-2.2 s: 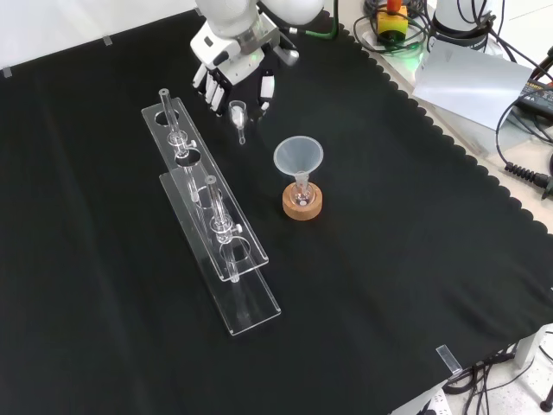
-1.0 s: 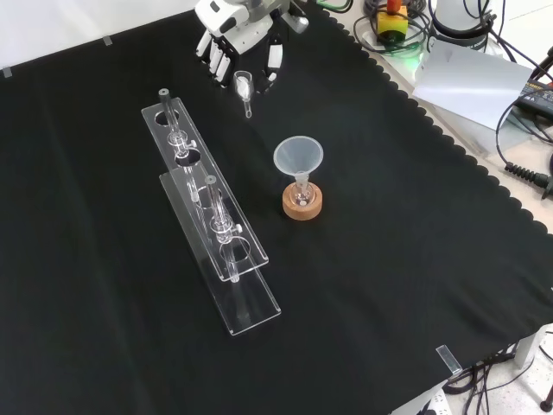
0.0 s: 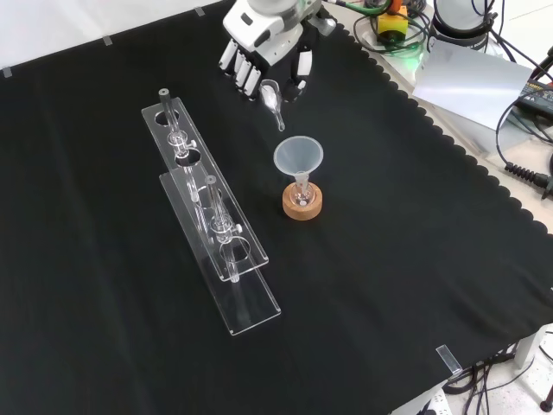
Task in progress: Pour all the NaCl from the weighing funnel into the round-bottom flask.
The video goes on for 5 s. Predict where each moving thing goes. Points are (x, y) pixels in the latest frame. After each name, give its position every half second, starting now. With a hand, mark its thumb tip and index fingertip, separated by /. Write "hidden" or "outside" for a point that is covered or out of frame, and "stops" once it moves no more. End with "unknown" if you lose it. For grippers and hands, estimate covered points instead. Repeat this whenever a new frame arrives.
glass weighing funnel: (272, 100) (278, 105) (280, 105) (283, 107) (286, 111) stops
five-fingered robot hand: (291, 95)/(254, 98) (295, 100)/(261, 103) (298, 100)/(263, 105) (300, 102)/(265, 108) (303, 104)/(268, 112) stops

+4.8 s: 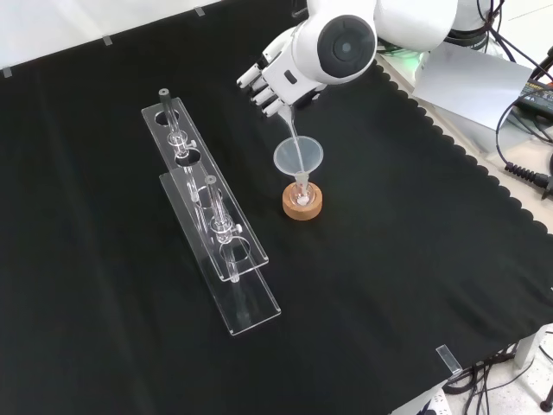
glass weighing funnel: (287, 112) (287, 112) (289, 112) (291, 113) (292, 113) (294, 113) stops
five-fingered robot hand: (303, 104)/(270, 115) (303, 103)/(270, 117) (305, 105)/(271, 120) (307, 105)/(274, 123) (308, 105)/(274, 122) (309, 105)/(277, 123) (311, 105)/(279, 125) stops

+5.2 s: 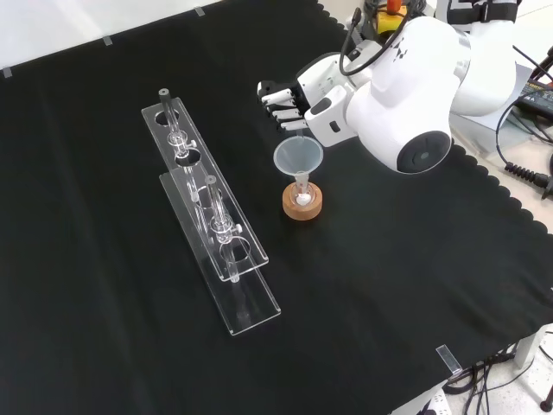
glass weighing funnel: (298, 115) (295, 112) (291, 108) (289, 104) (283, 99) (278, 89) (304, 115) (278, 99) (247, 70) (249, 74) (264, 90)
five-fingered robot hand: (312, 106)/(283, 128) (309, 102)/(278, 121) (307, 99)/(273, 114) (305, 93)/(271, 105) (301, 88)/(264, 97) (296, 78)/(258, 86) (321, 103)/(284, 115) (296, 88)/(258, 96) (266, 63)/(228, 67) (268, 68)/(231, 72) (282, 83)/(245, 88)

